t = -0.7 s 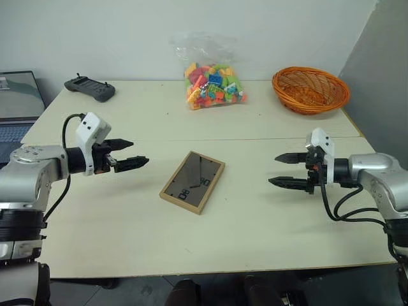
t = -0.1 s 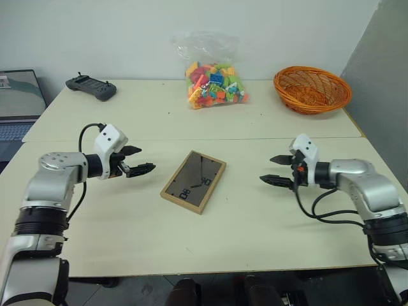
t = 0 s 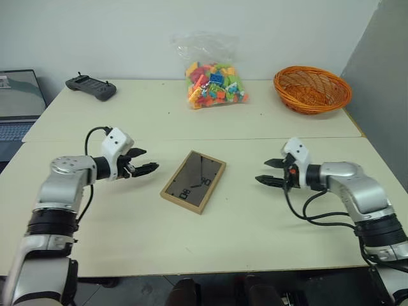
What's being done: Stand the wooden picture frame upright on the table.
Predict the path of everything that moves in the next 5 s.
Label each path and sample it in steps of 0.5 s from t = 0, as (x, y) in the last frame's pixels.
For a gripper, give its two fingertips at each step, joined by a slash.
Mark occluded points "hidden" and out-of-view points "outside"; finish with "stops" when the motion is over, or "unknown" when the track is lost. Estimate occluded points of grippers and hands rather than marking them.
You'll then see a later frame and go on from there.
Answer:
wooden picture frame: (194, 181) (196, 184) (201, 189) (204, 192) (207, 196) (207, 200) (205, 202) (211, 199) (210, 178) (210, 157) (215, 167)
left gripper: (159, 165)/(147, 151) (169, 177)/(163, 171) (179, 189)/(175, 188) (182, 195)/(178, 195) (186, 200)/(181, 203) (196, 202)/(191, 206) (202, 205)/(196, 209) (205, 205)/(200, 209) (204, 185)/(199, 189) (203, 164)/(198, 170) (207, 170)/(201, 175)
right gripper: (255, 178)/(263, 163) (233, 176)/(239, 169) (222, 176)/(226, 174) (228, 180)/(231, 179) (233, 184)/(237, 183) (226, 189)/(230, 187) (223, 187)/(227, 186) (227, 177)/(230, 177) (214, 171)/(220, 160) (201, 164)/(210, 144) (227, 165)/(233, 142)

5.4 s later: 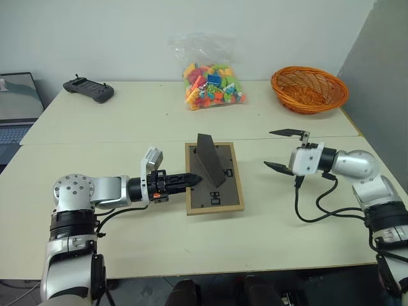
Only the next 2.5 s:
wooden picture frame: (214, 177) (231, 185) (231, 180) (226, 165) (214, 131) (213, 150)
left gripper: (203, 178)/(198, 182) (217, 186)/(211, 189) (212, 176)/(206, 180) (204, 167)/(194, 167) (196, 162)/(173, 148) (195, 171)/(173, 157)
right gripper: (263, 162)/(268, 132) (240, 170)/(232, 142) (240, 170)/(235, 150) (234, 165)/(234, 152) (215, 150)/(220, 146) (212, 168)/(217, 163)

